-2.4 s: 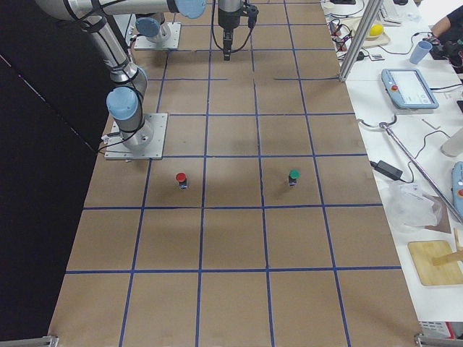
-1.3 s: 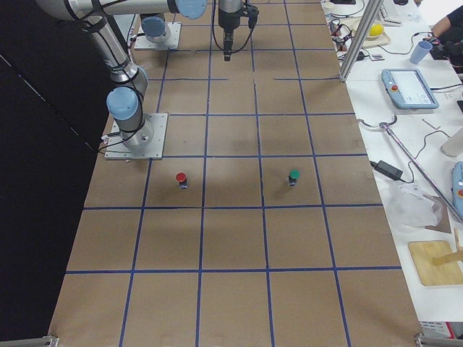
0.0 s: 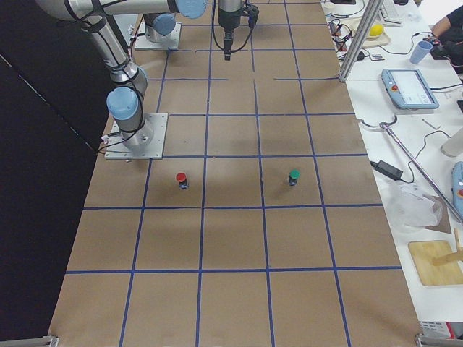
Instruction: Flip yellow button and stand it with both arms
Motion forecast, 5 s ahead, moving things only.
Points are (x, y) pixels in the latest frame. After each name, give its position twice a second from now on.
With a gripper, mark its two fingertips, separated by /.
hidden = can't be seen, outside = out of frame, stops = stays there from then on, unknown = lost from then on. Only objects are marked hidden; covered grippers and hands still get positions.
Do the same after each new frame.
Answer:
robot's left gripper: outside/(239, 1) (236, 5)/(233, 12) (237, 6)/(233, 13) (237, 8)/(233, 15) (236, 9)/(232, 15) (235, 12)/(233, 14) (239, 7)/(237, 10) (246, 7)/(245, 8) (250, 10)/(249, 9) (244, 5)/outside outside
robot's right gripper: (229, 46)/(227, 60) (230, 45)/(228, 60) (230, 45)/(228, 60) (230, 46)/(228, 60) (229, 46)/(227, 60) (229, 46)/(227, 60) (229, 46)/(227, 60) (233, 49)/(226, 63) (243, 41)/(229, 56) (255, 28)/(237, 42) (258, 13)/(238, 26)

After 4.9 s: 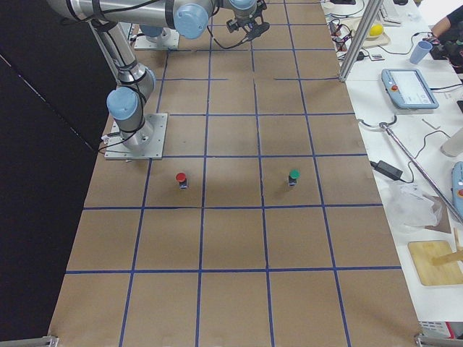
robot's right gripper: (258, 16)/(238, 29) (256, 1)/(237, 14) outside/(233, 4) outside outside outside outside outside outside stops

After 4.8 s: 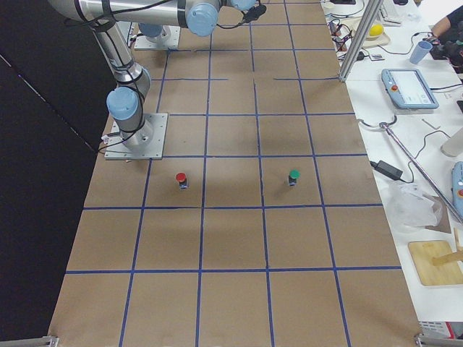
yellow push button: hidden hidden hidden (249, 65) (246, 112) (245, 142) (243, 158) (242, 174) (241, 174) (239, 175) (237, 177)
robot's left gripper: outside outside (241, 0)/outside (242, 5)/outside (241, 3)/(244, 1) outside outside outside outside stops
robot's right gripper: outside outside (260, 18)/(252, 25) (252, 61)/(245, 68) (249, 111)/(242, 116) (248, 145)/(241, 149) (249, 160)/(241, 163) (245, 171)/(237, 173) (243, 172)/(235, 175) stops

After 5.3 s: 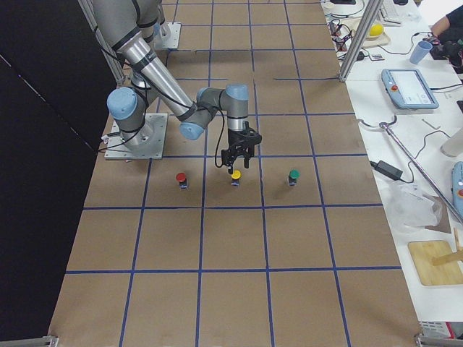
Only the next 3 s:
robot's right gripper: (245, 170)/(230, 175) (245, 161)/(228, 168) (246, 133)/(232, 143) (253, 86)/(244, 98) (240, 52)/(236, 64) stops

